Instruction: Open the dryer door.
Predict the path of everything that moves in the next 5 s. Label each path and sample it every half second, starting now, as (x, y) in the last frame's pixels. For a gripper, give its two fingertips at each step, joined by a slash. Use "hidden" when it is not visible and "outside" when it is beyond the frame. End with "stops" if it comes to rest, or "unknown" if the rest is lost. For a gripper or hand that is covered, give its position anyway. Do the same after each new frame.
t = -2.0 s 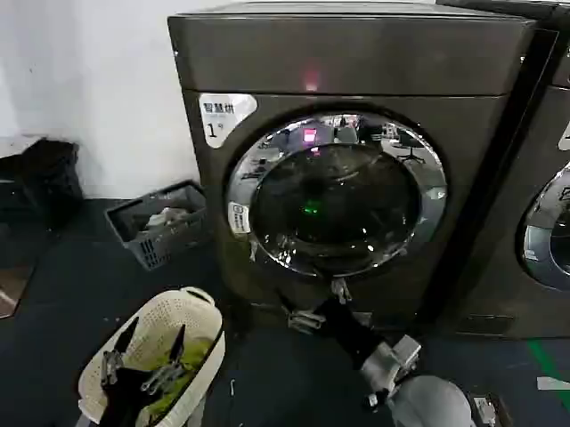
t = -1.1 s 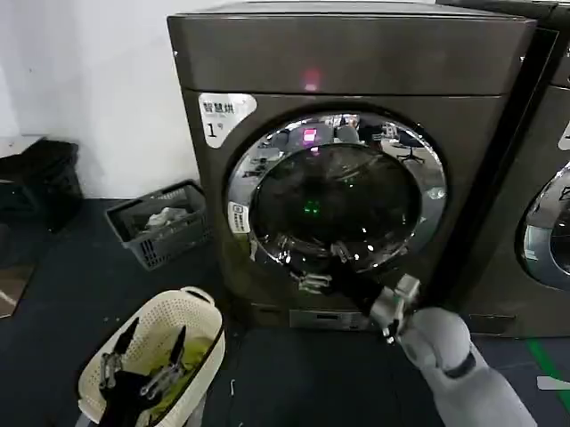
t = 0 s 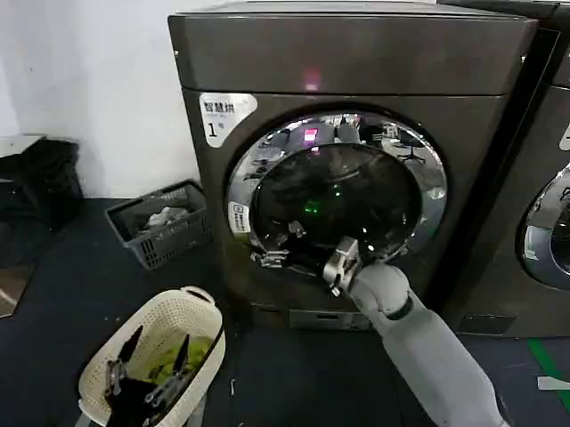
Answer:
round chrome-rimmed dryer door: (337, 195) (337, 195) (337, 195) (336, 197) (336, 211) (340, 228) (349, 249) (356, 260) (357, 262) (361, 265) (383, 280)
left gripper: (142, 326)/(188, 334) (138, 326)/(184, 334) (136, 326)/(181, 333) (137, 323)/(180, 332) (132, 312)/(174, 319) (144, 298)/(181, 307) (168, 286)/(198, 296) (206, 276)/(229, 290) (247, 269)/(269, 287) (288, 261)/(307, 289) (331, 261)/(348, 292)
right gripper: (240, 242)/(270, 220) (234, 238)/(261, 216) (230, 237)/(256, 217) (228, 246)/(253, 222) (238, 282)/(255, 247) (267, 334)/(269, 288) (292, 375)/(291, 318) (328, 380)/(331, 326) (398, 345)/(409, 306) (476, 296)/(501, 272) outside

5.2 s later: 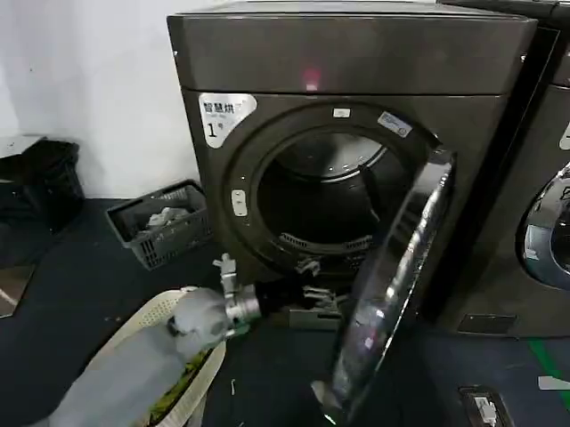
round chrome-rimmed dryer door: (390, 285) (440, 294) (489, 298) (511, 289) (525, 279) (527, 275) stops
left gripper: (345, 261)/(362, 293) (383, 260)/(402, 294) (420, 256)/(440, 294) (436, 249)/(458, 288) (447, 241)/(475, 282) (407, 212)/(437, 249) (338, 209)/(369, 242) (258, 246)/(280, 279) (188, 289)/(203, 325) (152, 311)/(162, 349) (139, 321)/(146, 360)

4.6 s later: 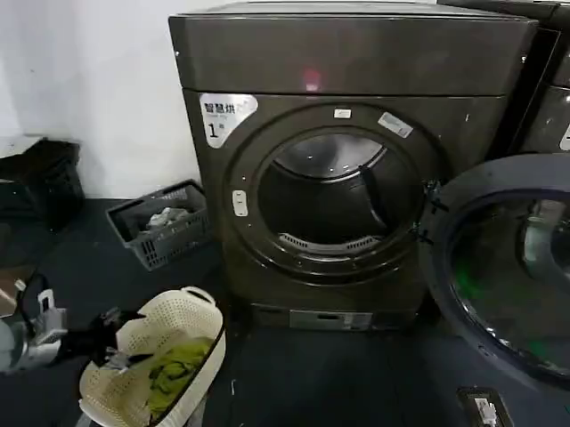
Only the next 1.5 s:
left gripper: (146, 316)/(154, 354) (136, 323)/(143, 362) (126, 331)/(132, 369) (119, 335)/(126, 374)

